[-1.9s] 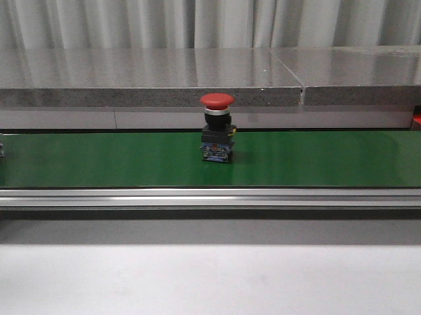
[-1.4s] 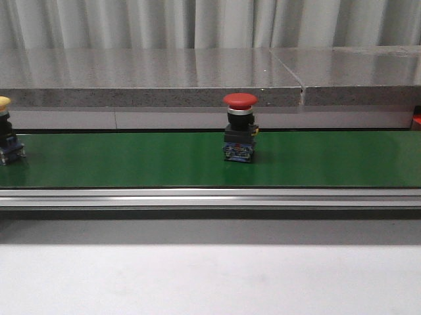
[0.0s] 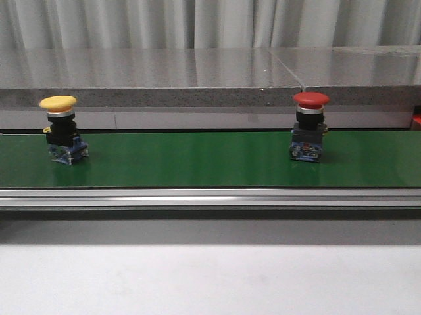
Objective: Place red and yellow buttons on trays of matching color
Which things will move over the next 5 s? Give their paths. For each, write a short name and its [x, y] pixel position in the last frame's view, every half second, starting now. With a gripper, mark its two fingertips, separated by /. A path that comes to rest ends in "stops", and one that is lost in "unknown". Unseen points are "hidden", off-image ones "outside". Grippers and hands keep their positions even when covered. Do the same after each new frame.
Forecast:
red mushroom push button: [309, 127] [334, 127] [358, 127] [370, 112] hidden hidden hidden hidden hidden hidden hidden
yellow mushroom push button: [63, 130] [87, 130] [111, 130] [133, 129] [156, 129] [179, 129] [203, 129] [227, 129] [249, 129] [272, 128] [294, 128]
robot's right gripper: outside [411, 55]/outside [347, 101]/[386, 104] [343, 105]/[363, 106] outside outside outside outside outside outside outside

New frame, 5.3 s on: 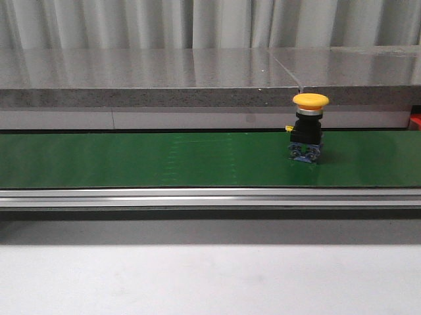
yellow mushroom push button: [307, 128] [331, 128] [358, 127] [382, 127] [399, 127] hidden hidden hidden hidden hidden hidden
robot's right gripper: outside outside [419, 70]/outside [376, 103]/[404, 102] [381, 113]/[398, 113] outside outside outside outside outside outside

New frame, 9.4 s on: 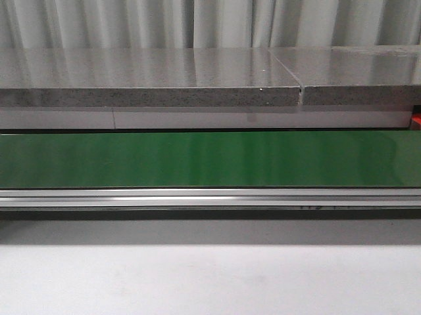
red mushroom push button: hidden hidden hidden hidden hidden hidden hidden hidden hidden [1, 133] [13, 127]

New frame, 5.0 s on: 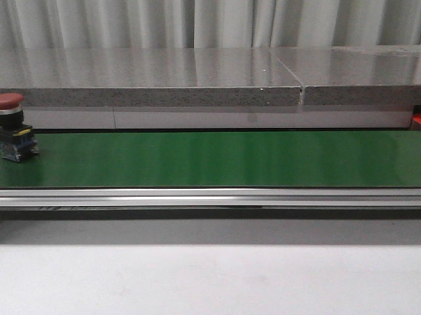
red mushroom push button: [13, 127] [35, 127] [59, 127] [84, 127] [107, 127] [128, 127] [150, 127] [173, 127] [196, 127] [219, 126] [241, 126]
yellow mushroom push button: hidden hidden hidden hidden hidden hidden hidden [1, 134] [12, 130] [30, 128] [52, 127]
robot's left gripper: outside outside outside outside outside outside outside outside/[20, 91] outside outside outside

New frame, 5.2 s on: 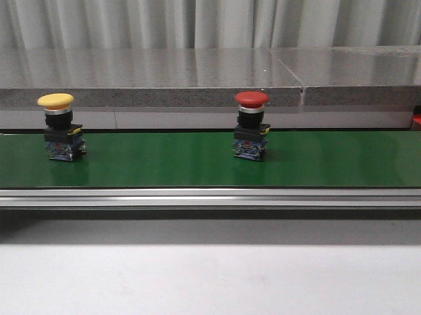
red mushroom push button: [251, 126] [275, 126] [300, 125] [324, 125] [345, 119] [357, 110] hidden hidden hidden hidden hidden
yellow mushroom push button: [61, 127] [85, 127] [109, 127] [132, 127] [153, 127] [176, 126] [200, 126] [224, 126] [250, 126] [273, 126] [292, 125]
robot's right gripper: outside outside outside [348, 105]/[391, 102] [324, 116]/[353, 113] [372, 50]/[395, 52] outside outside outside outside outside

